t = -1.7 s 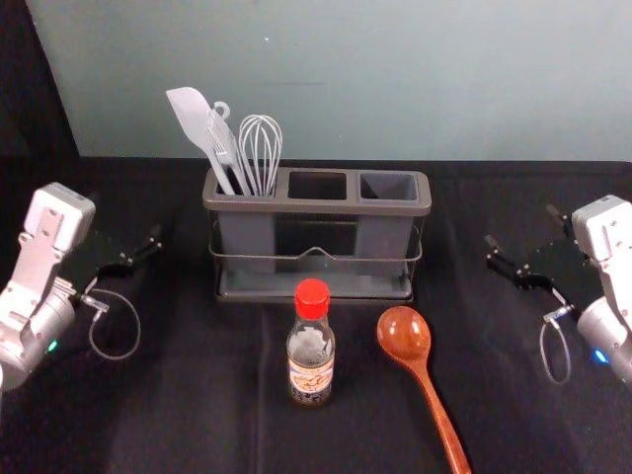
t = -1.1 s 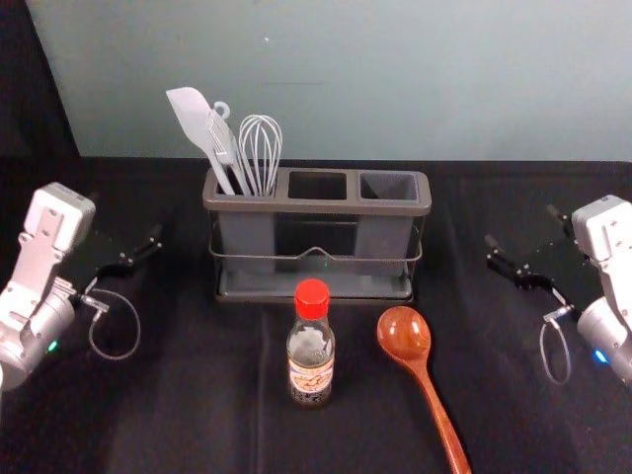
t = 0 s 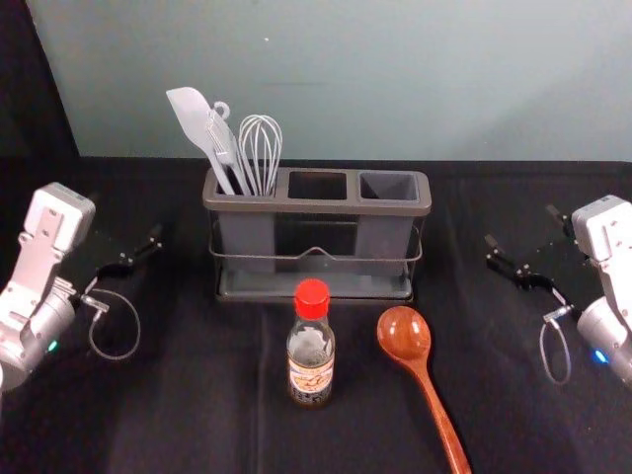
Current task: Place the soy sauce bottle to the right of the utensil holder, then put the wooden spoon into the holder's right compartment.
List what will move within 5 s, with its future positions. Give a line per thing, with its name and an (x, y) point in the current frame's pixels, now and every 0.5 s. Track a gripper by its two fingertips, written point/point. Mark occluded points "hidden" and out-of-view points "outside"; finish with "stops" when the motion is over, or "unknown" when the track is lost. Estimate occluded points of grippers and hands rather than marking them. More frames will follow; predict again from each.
soy sauce bottle with red cap: (311, 347) (311, 347) (311, 347) (311, 347) (311, 347) (311, 347) (311, 347) (309, 348) (321, 334) (422, 287) (481, 271)
robot's right gripper: (494, 242)/(551, 212) (501, 249)/(559, 220) (477, 294)/(539, 263) (392, 331)/(453, 292) (312, 347)/(371, 300) (284, 331)/(342, 284) (274, 325)/(329, 281) (286, 311)/(315, 287) (309, 290)/(332, 271) (432, 233)/(457, 217) (495, 228)/(520, 218)

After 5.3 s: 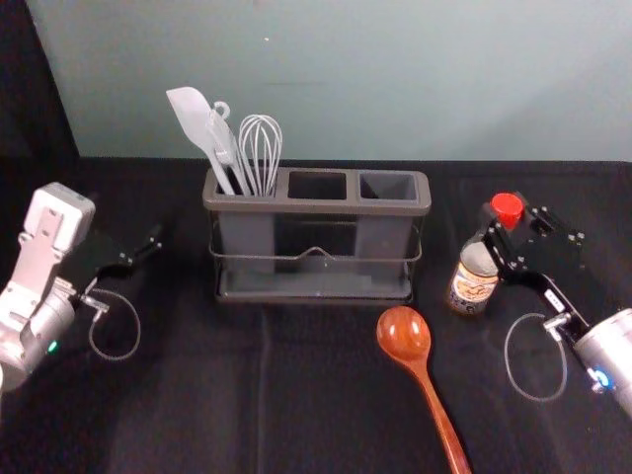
soy sauce bottle with red cap: (482, 259) (464, 235) (452, 230) (447, 233) stops
robot's right gripper: (489, 211)/(512, 201) (470, 187)/(491, 178) (460, 183)/(480, 174) (454, 191)/(484, 179) (470, 180)/(533, 159) (432, 252)/(494, 220) (397, 322)/(455, 288) (399, 319)/(456, 285) (393, 332)/(448, 296) (393, 356)/(443, 317) (381, 346)/(430, 311)

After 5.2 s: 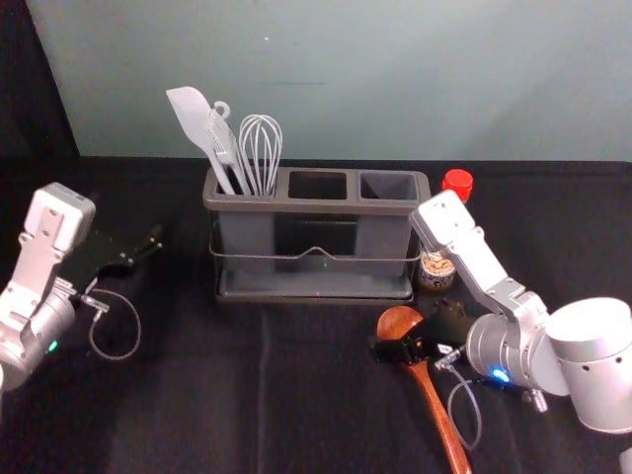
wooden spoon: (424, 381) (424, 381) (424, 381) (425, 381) (428, 383) (430, 382) (430, 356) (431, 310) (429, 246) (426, 178) (420, 117)
robot's right gripper: (378, 344)/(426, 310) (373, 344)/(422, 311) (374, 343)/(422, 311) (377, 342)/(425, 310) (382, 343)/(423, 316) (381, 346)/(423, 315) (386, 310)/(432, 278) (402, 267)/(453, 231) (403, 224)/(456, 183) (391, 141)/(448, 95) (391, 66)/(452, 18)

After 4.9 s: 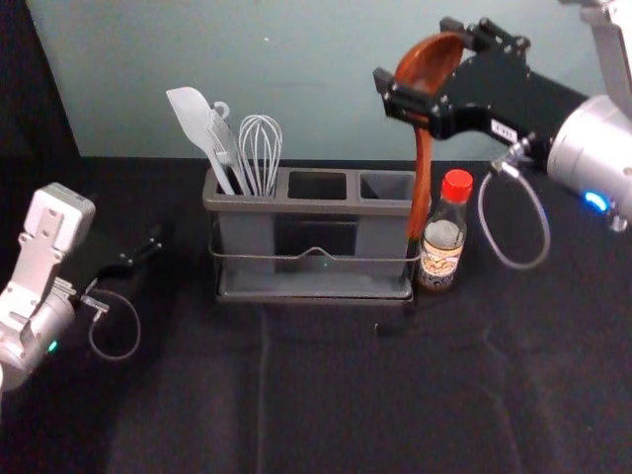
wooden spoon: (424, 123) (406, 89) (399, 75) (394, 105) (388, 135) (383, 165) (382, 182) (381, 190) (377, 187) stops
robot's right gripper: (389, 79)/(449, 31) (370, 47)/(430, 1) (365, 33)/outside (372, 46)/(427, 9) (358, 86)/(409, 51) (352, 120)/(400, 86) (350, 140)/(397, 105) (351, 150)/(396, 115) (351, 152)/(396, 117) (349, 155)/(403, 114) (346, 151)/(401, 109)

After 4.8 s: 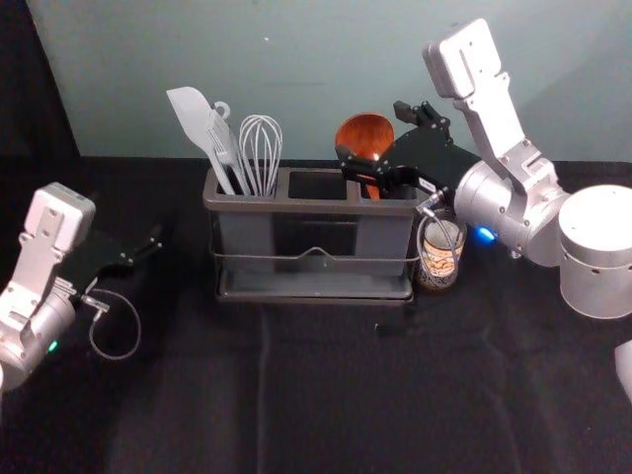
robot's right gripper: (346, 152)/(401, 110) (354, 149)/(411, 107) (374, 164)/(436, 121) (382, 232)/(444, 183) (379, 304)/(439, 257) (381, 336)/(439, 293) (400, 329)/(458, 288) (508, 274)/(569, 246) (510, 217)/(568, 195) (478, 194)/(535, 174) (478, 197)/(535, 177)

